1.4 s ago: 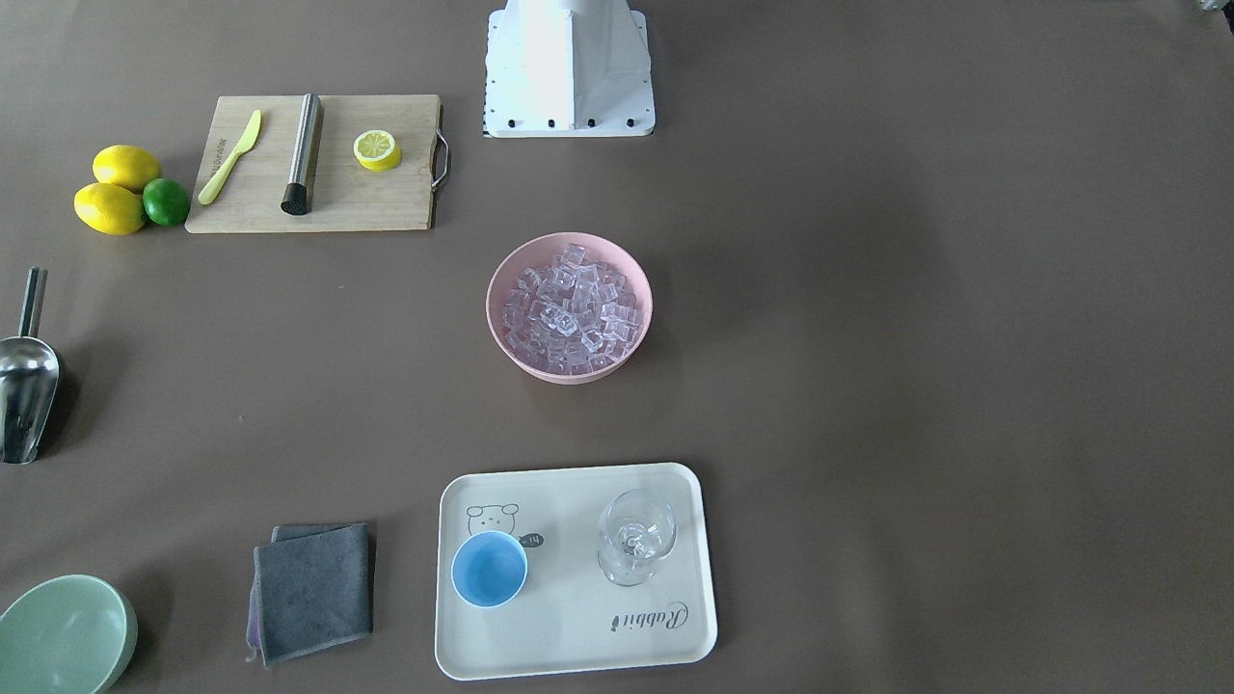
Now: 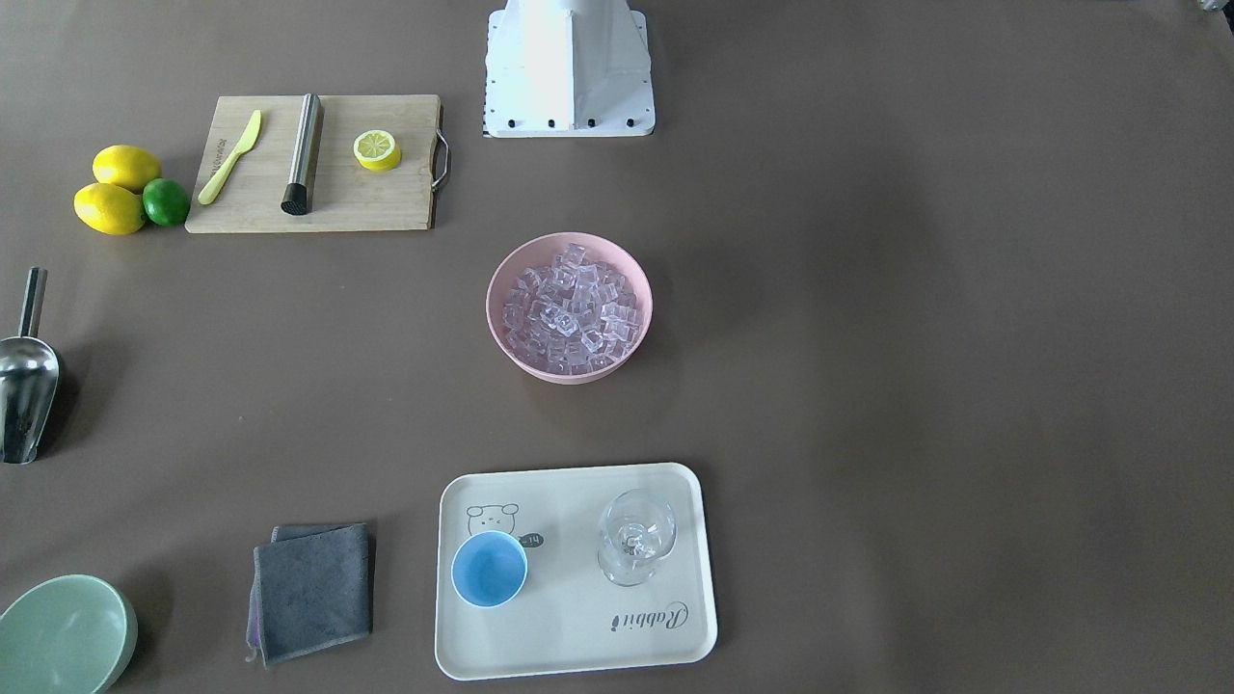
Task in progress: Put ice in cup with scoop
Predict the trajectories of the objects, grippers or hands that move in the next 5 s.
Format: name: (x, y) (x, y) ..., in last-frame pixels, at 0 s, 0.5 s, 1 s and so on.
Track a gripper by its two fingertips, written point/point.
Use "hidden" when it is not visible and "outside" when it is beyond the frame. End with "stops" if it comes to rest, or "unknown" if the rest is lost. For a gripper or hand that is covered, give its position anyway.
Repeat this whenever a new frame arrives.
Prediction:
metal ice scoop: (25, 380) (25, 380) (25, 380) (25, 380) (25, 380) (25, 380) (27, 379) (34, 375) (38, 357) (76, 325) (121, 290)
robot's left gripper: outside outside outside/(1160, 271) (1219, 291)/(1138, 273) outside/(1155, 270) (1183, 306)/(1103, 283) (1067, 312)/(995, 278) (956, 308)/(897, 260) (833, 294)/(797, 235) (748, 266)/(728, 206) (703, 267)/(687, 207)
robot's right gripper: outside outside outside (33, 300)/outside (42, 300)/outside (59, 291)/outside (65, 290)/(1, 301) (53, 296)/(36, 299) (63, 272)/(45, 276) (83, 240)/(64, 249) (101, 219)/(84, 233)

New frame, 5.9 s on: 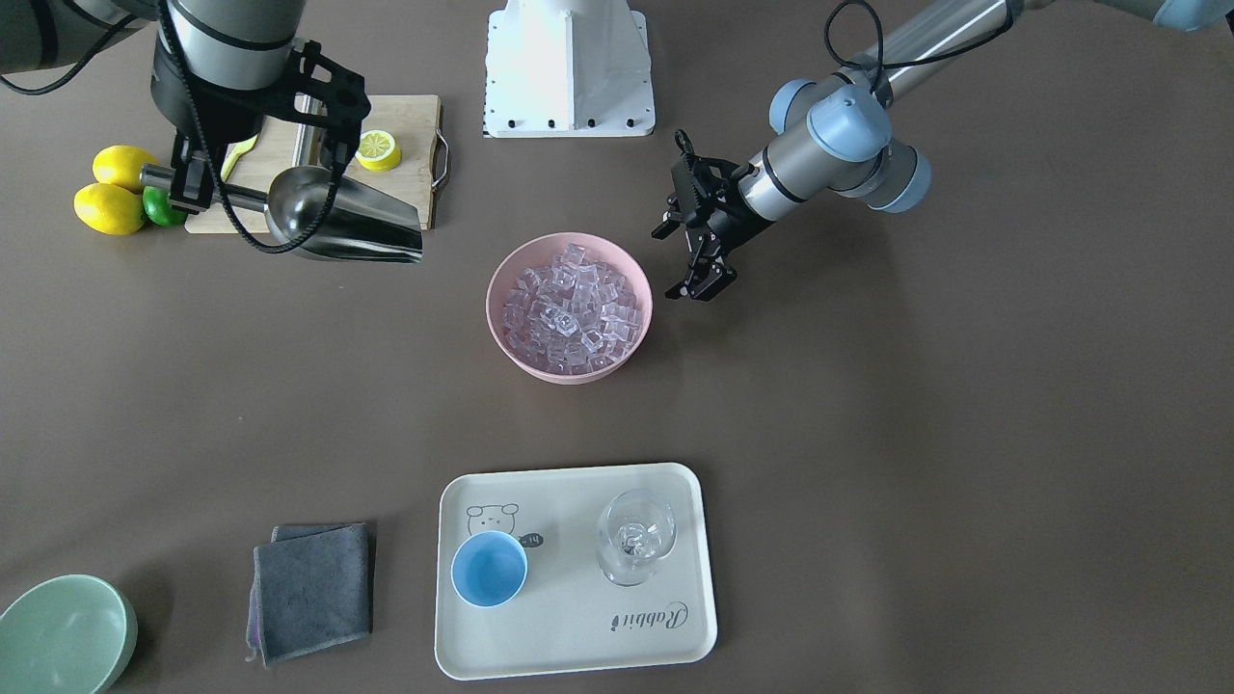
metal ice scoop: (312, 210) (402, 230) (455, 244) (460, 254) (461, 268) (467, 280) (483, 291) (488, 298) (493, 304) stops
robot's right gripper: (192, 189)/(188, 207) (305, 214)/(307, 233) (360, 221)/(363, 239) (368, 226)/(370, 244) (360, 233)/(361, 251) (373, 242)/(373, 260) (396, 253)/(395, 270) (422, 265)/(419, 280) (429, 288)/(426, 303) (417, 285)/(412, 299) (398, 272)/(391, 284)

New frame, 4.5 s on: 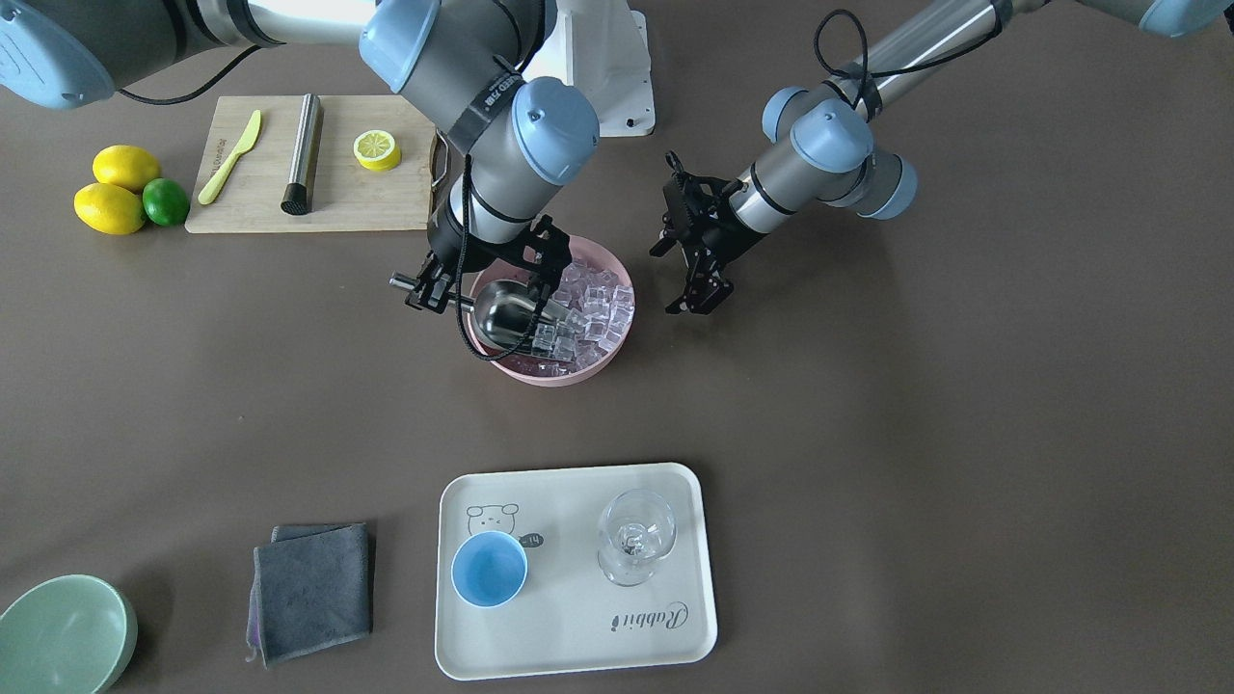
metal ice scoop: (497, 310) (495, 306) (481, 301) (462, 295) (439, 302) (407, 336) (397, 393) (386, 450) (383, 462) (379, 470) (375, 478)
small portion of clear ice cubes: (548, 330) (540, 325) (513, 317) (476, 306) (441, 309) (409, 341) hidden hidden hidden hidden hidden
robot's left gripper: (664, 309)/(649, 256) (664, 309)/(649, 256) (665, 309)/(650, 256) (665, 310)/(651, 257) (667, 310)/(652, 257) (669, 311)/(653, 258) (670, 311)/(653, 257) (671, 306)/(652, 252) (676, 308)/(656, 254) (718, 328)/(693, 272) (806, 344)/(767, 288)
robot's right gripper: (419, 287)/(415, 300) (398, 272)/(392, 284) (401, 275)/(393, 287) (406, 259)/(396, 270) (370, 279)/(357, 292) (339, 315)/(325, 327) (326, 340)/(309, 351) (315, 338)/(298, 350) (299, 353)/(282, 368) (293, 361)/(277, 377) (295, 366)/(279, 383)

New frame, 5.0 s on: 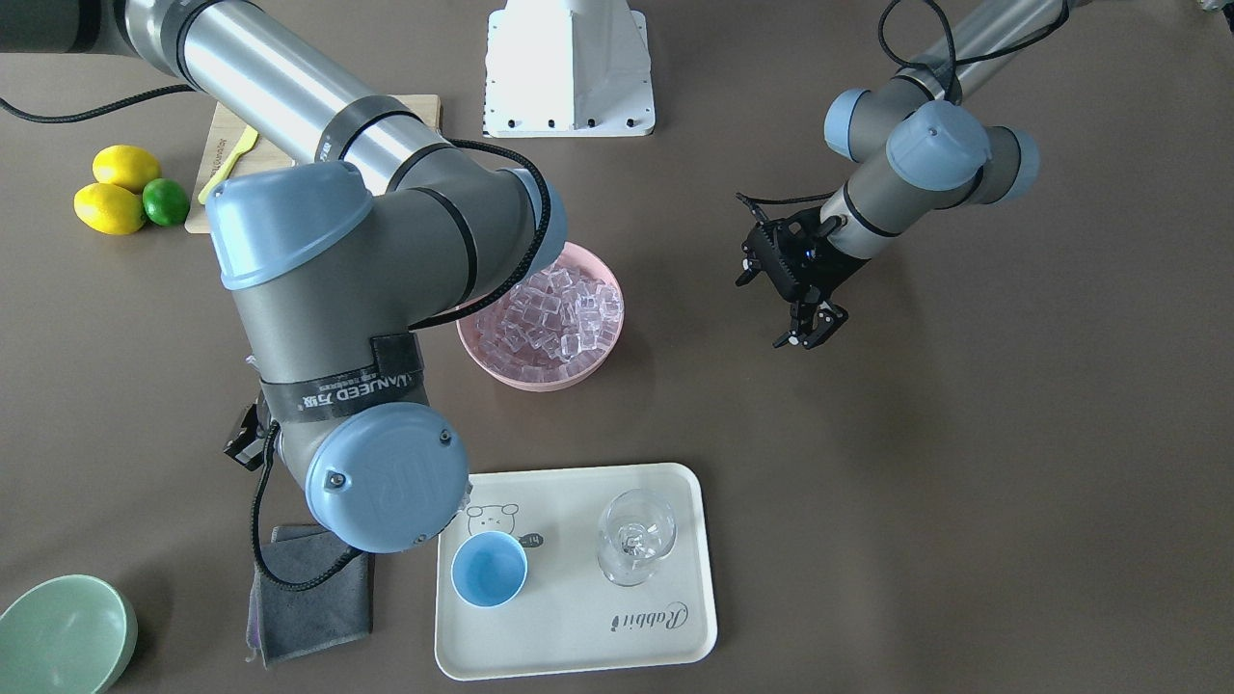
metal ice scoop: (376, 478) (359, 487) (343, 497) (302, 496) (75, 420) (7, 390) stops
robot's left gripper: (802, 343)/(763, 288) (945, 361)/(885, 315) (1146, 366)/(1065, 340) outside outside outside outside outside outside stops
robot's right gripper: (295, 366)/(279, 382) (300, 378)/(283, 395) (274, 393)/(256, 410) (152, 368)/(129, 384) (45, 303)/(20, 312) (31, 273)/(10, 276) (24, 287)/(6, 288) (20, 309)/(3, 309) (23, 310)/(6, 310) (28, 307)/(12, 307) (34, 305)/(17, 304)

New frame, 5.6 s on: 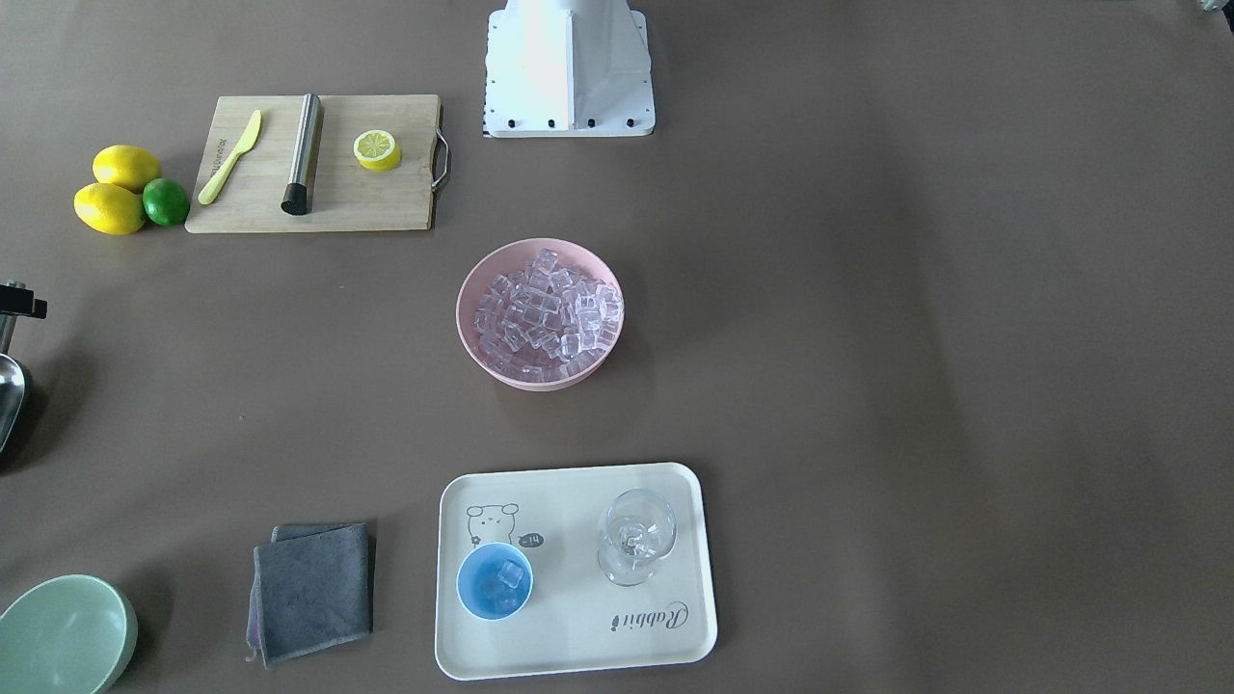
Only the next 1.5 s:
robot's right gripper: (45, 306)/outside outside outside outside

